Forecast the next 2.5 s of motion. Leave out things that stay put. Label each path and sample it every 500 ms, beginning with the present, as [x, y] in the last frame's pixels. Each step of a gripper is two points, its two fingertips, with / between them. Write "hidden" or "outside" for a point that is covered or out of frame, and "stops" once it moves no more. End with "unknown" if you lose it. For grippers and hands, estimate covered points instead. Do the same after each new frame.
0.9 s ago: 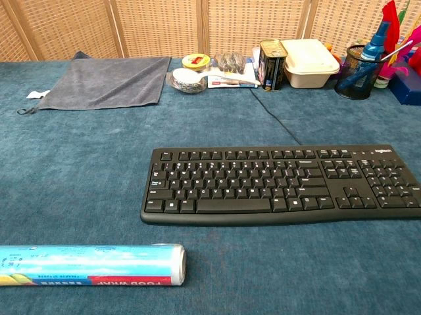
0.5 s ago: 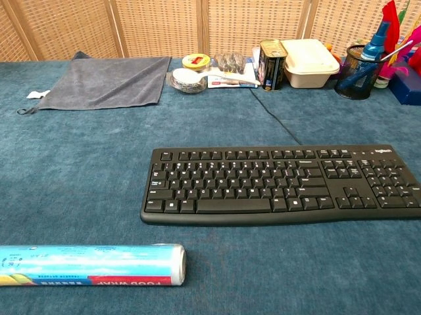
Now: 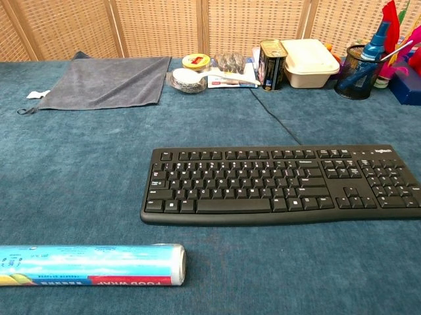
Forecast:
robot gripper: outside [416, 150]/[418, 149] [410, 168]/[411, 166] [407, 180]/[408, 179] [408, 183]/[410, 181] [410, 165]/[412, 163]

